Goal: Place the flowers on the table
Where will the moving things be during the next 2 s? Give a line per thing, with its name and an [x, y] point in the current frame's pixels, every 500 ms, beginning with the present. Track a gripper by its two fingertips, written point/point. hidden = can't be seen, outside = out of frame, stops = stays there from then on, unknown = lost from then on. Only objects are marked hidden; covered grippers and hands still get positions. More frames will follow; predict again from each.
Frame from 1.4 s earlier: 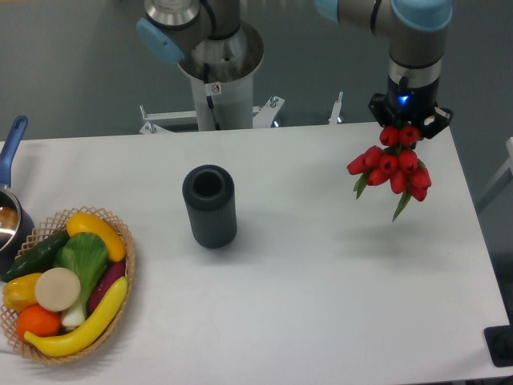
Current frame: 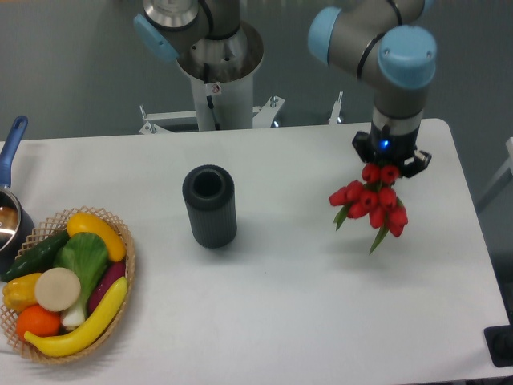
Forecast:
bouquet of red tulips: [382, 184] [371, 224] [366, 244] [361, 263] [361, 263]
black robot gripper: [379, 172]/[393, 177] [366, 212]/[382, 218] [351, 224]/[378, 234] [337, 237]/[374, 250] [335, 226]/[380, 242]

